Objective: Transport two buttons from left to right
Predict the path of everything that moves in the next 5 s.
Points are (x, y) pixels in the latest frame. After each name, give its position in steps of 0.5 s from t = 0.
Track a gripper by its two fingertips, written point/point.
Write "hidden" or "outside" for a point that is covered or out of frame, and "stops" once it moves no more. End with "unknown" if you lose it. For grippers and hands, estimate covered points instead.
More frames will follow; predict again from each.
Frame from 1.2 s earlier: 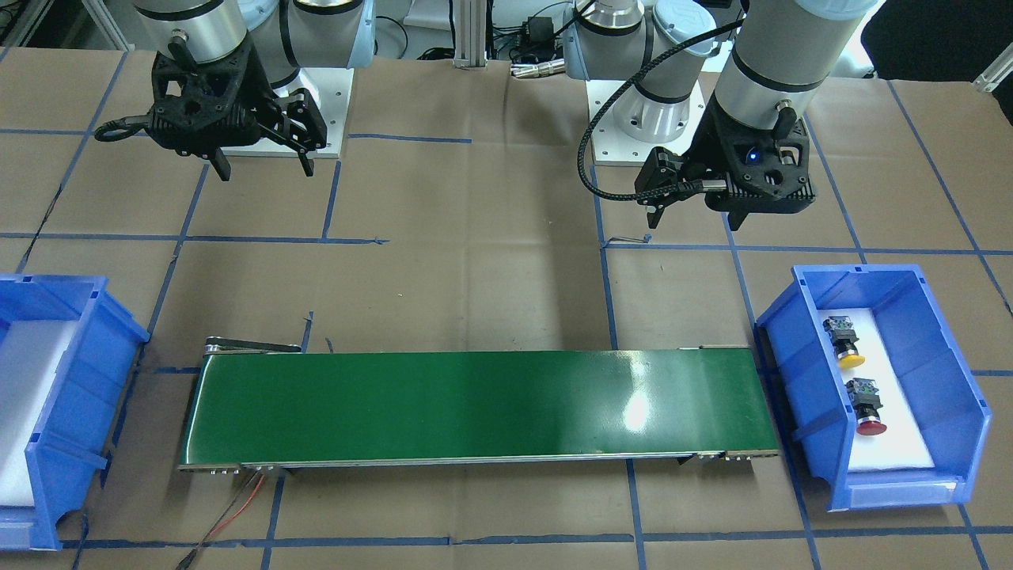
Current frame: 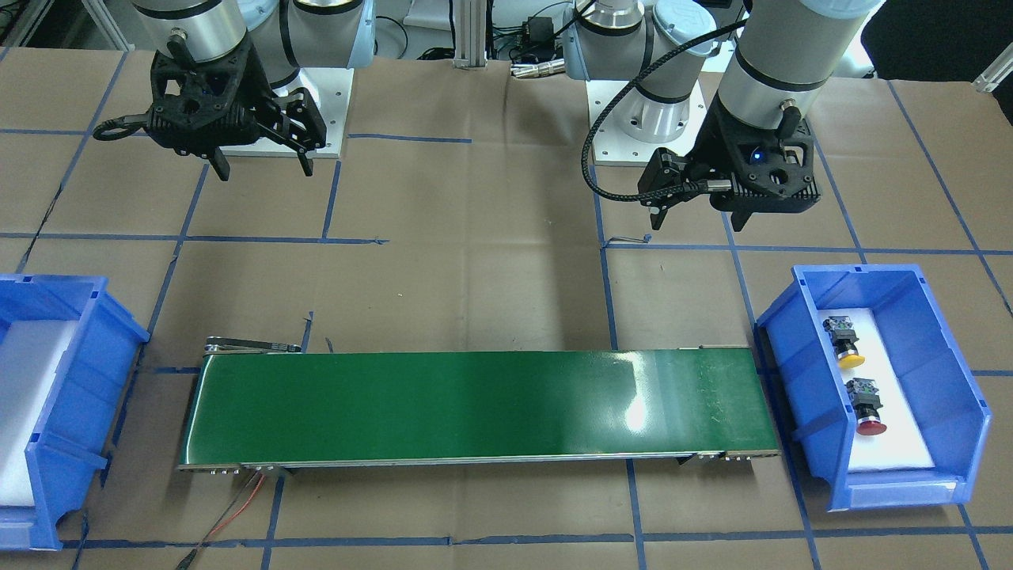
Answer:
yellow push button: (844, 340) (844, 340) (844, 340) (844, 340) (844, 340) (844, 340) (844, 340) (844, 340) (855, 343) (870, 346) (881, 347)
robot's left gripper: (737, 227)/(663, 226) (844, 235)/(773, 237) (941, 227)/(877, 224) (938, 249)/(878, 246) (908, 282)/(851, 280) (892, 309)/(838, 306) (874, 330)/(821, 327) (859, 333)/(808, 329) (857, 337)/(816, 335) (859, 342)/(836, 341) (892, 340)/(868, 339)

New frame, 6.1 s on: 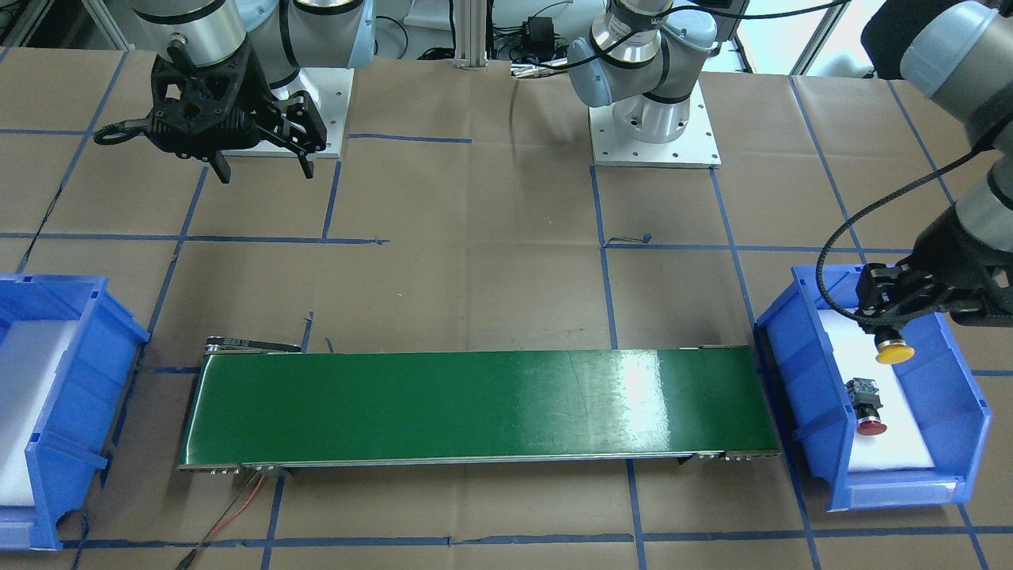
yellow push button: (888, 336) (797, 356) (733, 374) (720, 389) (706, 397) (692, 397) (677, 397) (661, 397) (644, 397) (632, 398) (620, 399)
robot's left gripper: (888, 323)/(858, 322) (780, 336)/(752, 336) (735, 366)/(709, 367) (723, 384)/(697, 385) (726, 386)/(692, 387) (761, 382)/(698, 384) (786, 331)/(718, 332) (830, 313)/(760, 314) (921, 312)/(854, 309) (944, 336)/(881, 332) (931, 368)/(870, 363)

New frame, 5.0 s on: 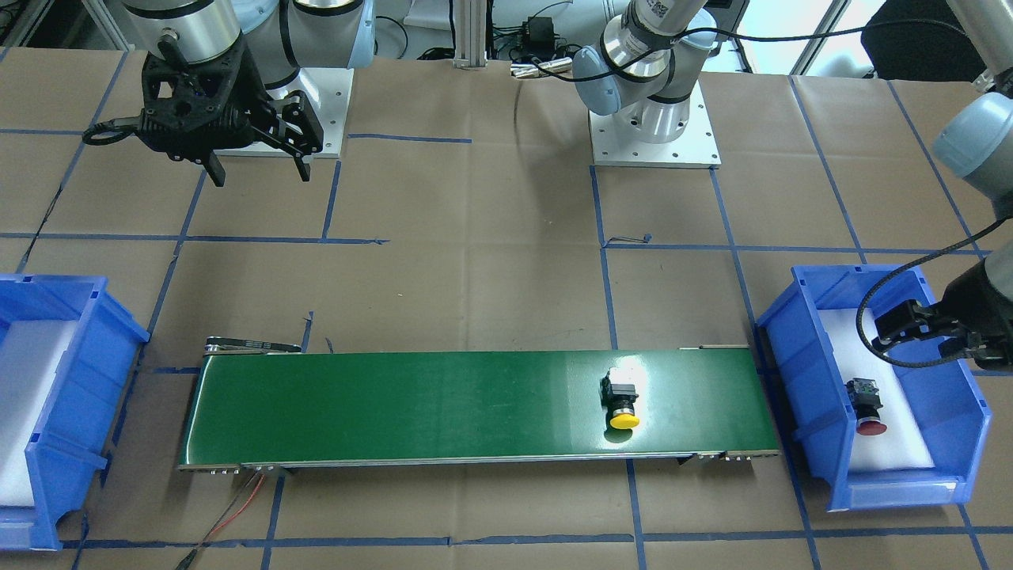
yellow push button: (620, 399) (601, 399) (582, 399) (567, 400) (552, 401) (533, 401) (518, 401) (503, 401) (486, 401) (468, 402) (451, 402)
red push button: (866, 405) (866, 405) (866, 405) (869, 407) (879, 404) (931, 372) (889, 371) (847, 371) (806, 372) (766, 374) (736, 378)
robot's left gripper: (932, 367)/(871, 362) (903, 389)/(846, 383) (893, 405)/(837, 398) (889, 410)/(839, 405) (887, 412)/(860, 410) (937, 377)/(907, 374) (947, 354)/(914, 351) (857, 368)/(824, 367) (793, 368)/(761, 369) (757, 365)/(726, 366) (745, 375)/(715, 376)

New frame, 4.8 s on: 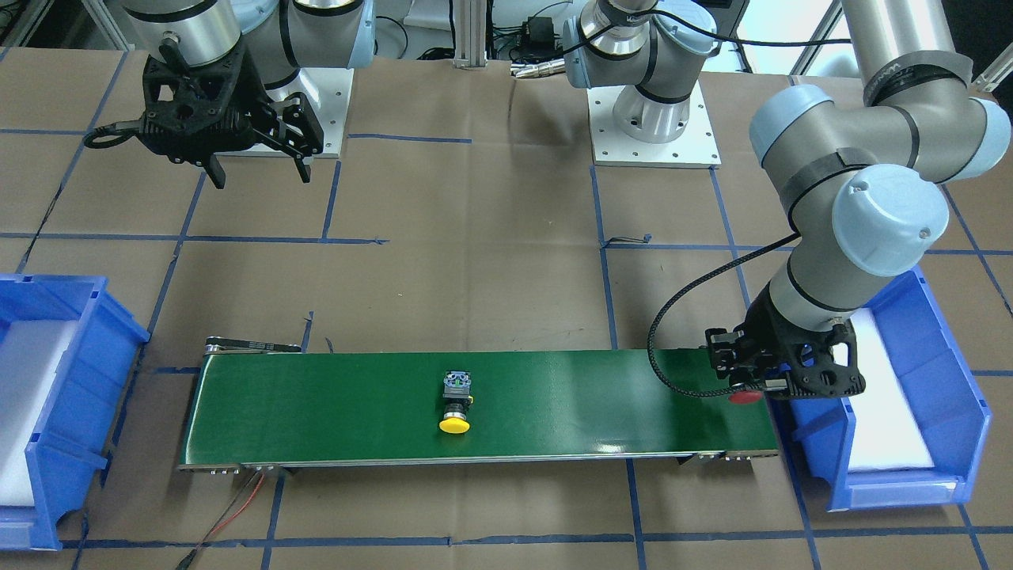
yellow push button: (456, 402) (442, 402) (428, 402) (412, 403) (387, 404) (371, 404) (354, 404) (337, 405) (323, 406) (307, 407) (264, 405)
red push button: (739, 375) (731, 383) (722, 390) (712, 396) (696, 399) (679, 399) (662, 399) (647, 399) (634, 400) (623, 401) (605, 401)
robot's left gripper: (750, 372)/(720, 373) (732, 384)/(704, 385) (725, 393)/(697, 395) (728, 396)/(696, 399) (763, 392)/(699, 397) (769, 342)/(699, 345) (733, 259)/(660, 259) (737, 232)/(663, 227) stops
robot's right gripper: (302, 180)/(223, 185) (301, 180)/(223, 185) (302, 181)/(224, 186) (302, 181)/(224, 186) (301, 184)/(223, 189) (291, 261)/(210, 266) (296, 358)/(211, 364) (326, 387)/(253, 394) (331, 400)/(262, 403) (334, 403)/(268, 407) (313, 412)/(271, 413)

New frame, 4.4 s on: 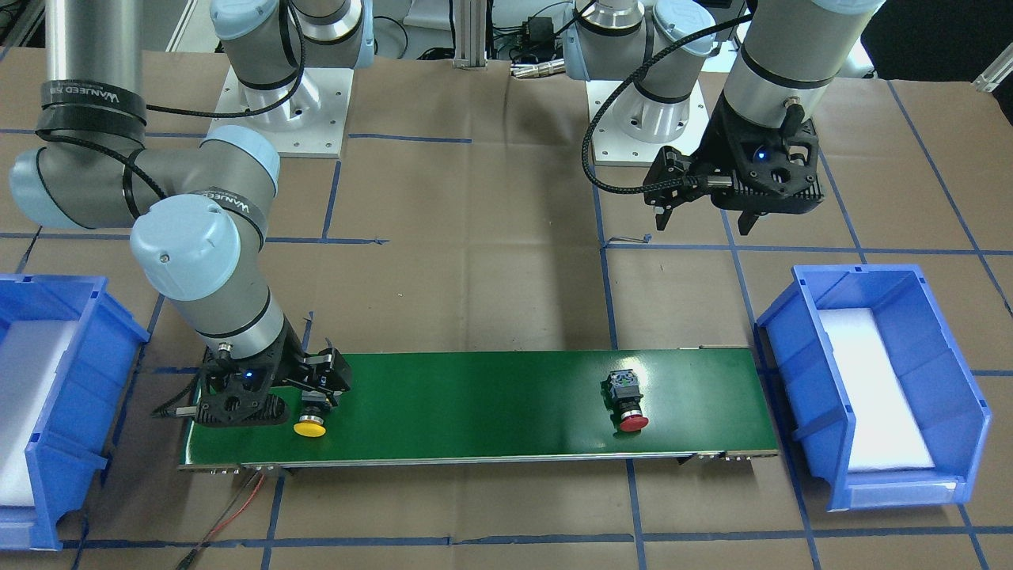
yellow push button: (313, 407) (271, 405) (228, 404) (195, 402) hidden hidden (17, 350) (25, 355) (32, 360) (40, 365) (41, 366)
red push button: (625, 401) (608, 401) (591, 401) (574, 401) (561, 402) (546, 402) (531, 402) (515, 403) (498, 403) (482, 404) (467, 404)
robot's right gripper: (334, 402)/(267, 406) (320, 411)/(270, 412) (267, 417)/(236, 417) (119, 378)/(81, 377) outside (8, 351)/outside (42, 364)/(10, 370) (54, 367)/(19, 373) (43, 360)/outside outside (39, 285)/outside

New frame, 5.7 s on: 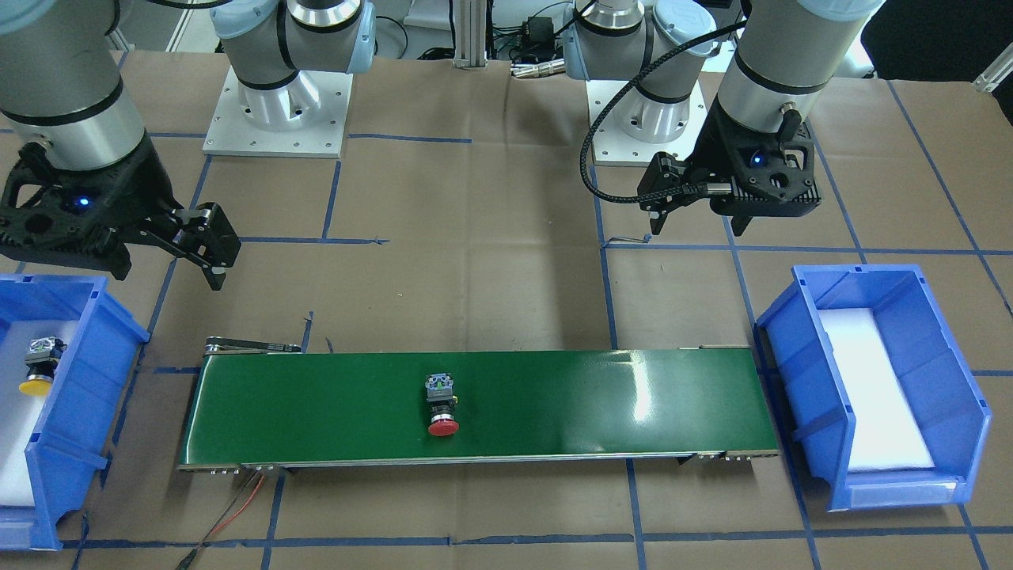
red push button: (442, 404) (426, 404) (410, 405) (395, 405) (382, 405) (369, 405) (354, 405) (336, 407) (323, 407) (312, 407) (301, 407)
robot's right gripper: (212, 285)/(124, 276) (243, 324)/(162, 317) (269, 352)/(194, 345) (304, 372)/(234, 367) (322, 381)/(253, 377) (324, 385)/(255, 381) (326, 387)/(258, 383) (330, 394)/(263, 390) (335, 410)/(270, 406) (336, 413)/(275, 409) (316, 404)/(286, 402)

